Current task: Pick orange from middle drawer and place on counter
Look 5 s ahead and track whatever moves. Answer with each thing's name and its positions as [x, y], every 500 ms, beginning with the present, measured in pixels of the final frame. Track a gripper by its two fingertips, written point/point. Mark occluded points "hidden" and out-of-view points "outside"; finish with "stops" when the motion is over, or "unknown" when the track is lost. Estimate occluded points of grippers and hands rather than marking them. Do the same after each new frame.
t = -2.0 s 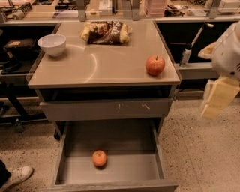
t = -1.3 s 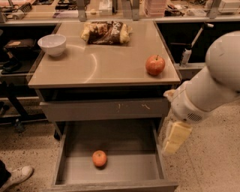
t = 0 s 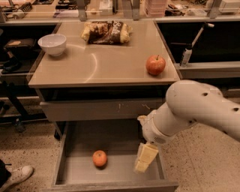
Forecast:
robot gripper: [138, 172]/[138, 119] [130, 170]/[133, 120] [122, 168]/[129, 122] [115, 167]/[126, 124] [113, 167]/[125, 127] [109, 168]/[122, 131] [103, 171]/[116, 135] [98, 173]/[110, 138] [96, 176]/[107, 142] [94, 176]/[105, 142] [93, 178]/[103, 144]

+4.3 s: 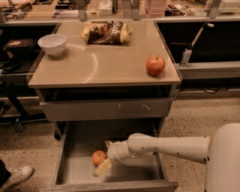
orange: [99, 159] [99, 159] [98, 160] [97, 162] [96, 163] [96, 162] [94, 162] [90, 157] [85, 151] [83, 140] [80, 128]
robot gripper: [94, 175]/[105, 141] [93, 177]/[103, 143] [93, 175]/[101, 147] [93, 172]/[97, 152] [92, 171]/[96, 155] [92, 171]/[96, 154] [90, 171]/[94, 153] [85, 166]/[90, 149] [81, 161]/[86, 143] [78, 150]/[83, 131] [75, 139]/[81, 120]

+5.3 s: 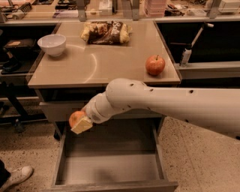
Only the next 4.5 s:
orange: [78, 120] [78, 116] [79, 99] [83, 80] [88, 65] [89, 55] [87, 51] [82, 55] [81, 56] [81, 57]
robot gripper: [73, 131]/[79, 112] [73, 127]/[79, 108] [74, 112]/[81, 91] [78, 92]/[84, 72] [83, 75]/[89, 57] [84, 64]/[90, 47] [82, 59]/[88, 43] [77, 62]/[84, 47] [76, 64]/[83, 49] [76, 64]/[83, 49]

